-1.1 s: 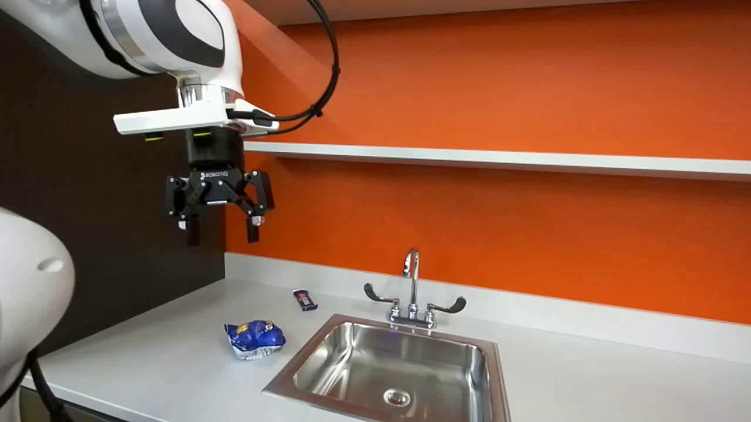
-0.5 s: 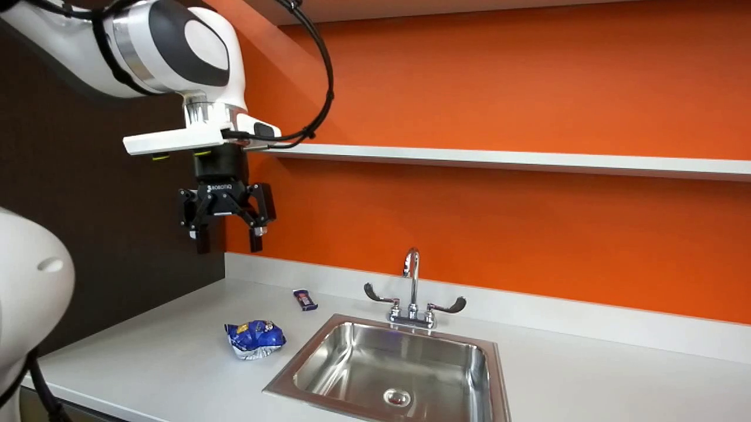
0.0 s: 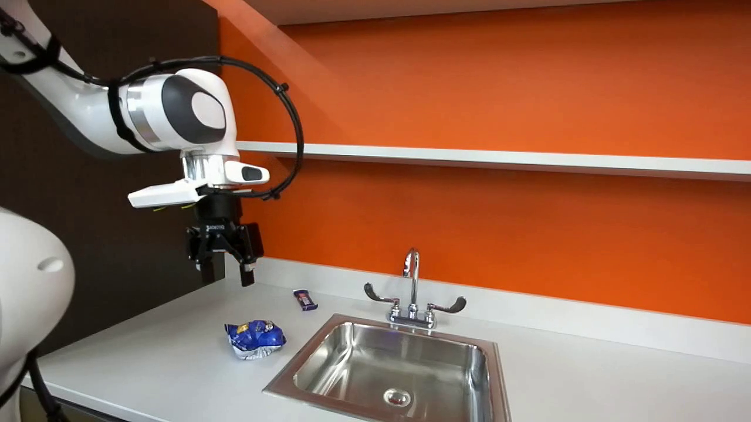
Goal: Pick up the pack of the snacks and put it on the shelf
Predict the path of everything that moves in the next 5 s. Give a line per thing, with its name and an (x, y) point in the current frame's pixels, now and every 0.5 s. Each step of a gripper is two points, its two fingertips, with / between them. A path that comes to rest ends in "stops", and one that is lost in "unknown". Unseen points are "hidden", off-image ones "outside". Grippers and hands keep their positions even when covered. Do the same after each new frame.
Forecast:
blue and white snack bag: (255, 339) (255, 339) (255, 339) (255, 339) (255, 339) (255, 339) (255, 339) (257, 339) (259, 340) (260, 320) (246, 297)
gripper: (250, 284)/(211, 284) (242, 304)/(210, 300) (256, 309)/(227, 304) (270, 317)/(243, 312) (275, 324)/(250, 318) (274, 332)/(251, 324) (271, 335)/(255, 329) (265, 334)/(262, 333) (265, 331)/(265, 331) (266, 312)/(266, 312) (252, 291)/(251, 291)

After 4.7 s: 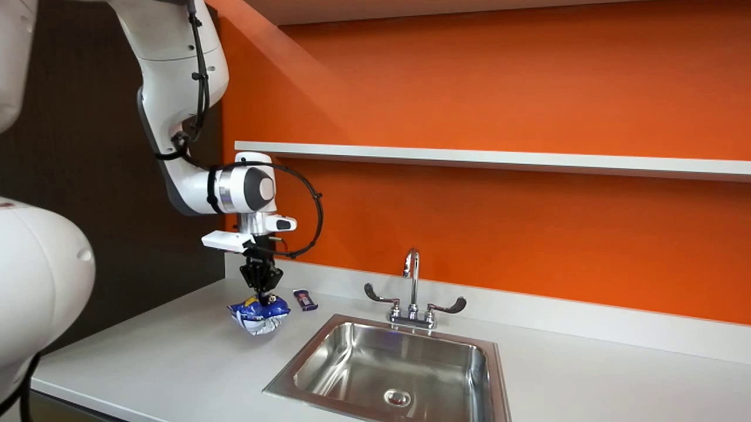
blue and white snack bag: (259, 314) (239, 286) (217, 215) (223, 163) (235, 123) (262, 116) (281, 119) (291, 126) (300, 134) stops
gripper: (265, 305)/(264, 305) (244, 278)/(243, 278) (222, 207)/(222, 207) (219, 146)/(219, 146) (235, 111)/(234, 111) (266, 108)/(265, 108) (281, 112)/(281, 112) (295, 125)/(295, 125) (304, 121)/(290, 124) (302, 101)/(277, 108) (282, 104)/(253, 115)

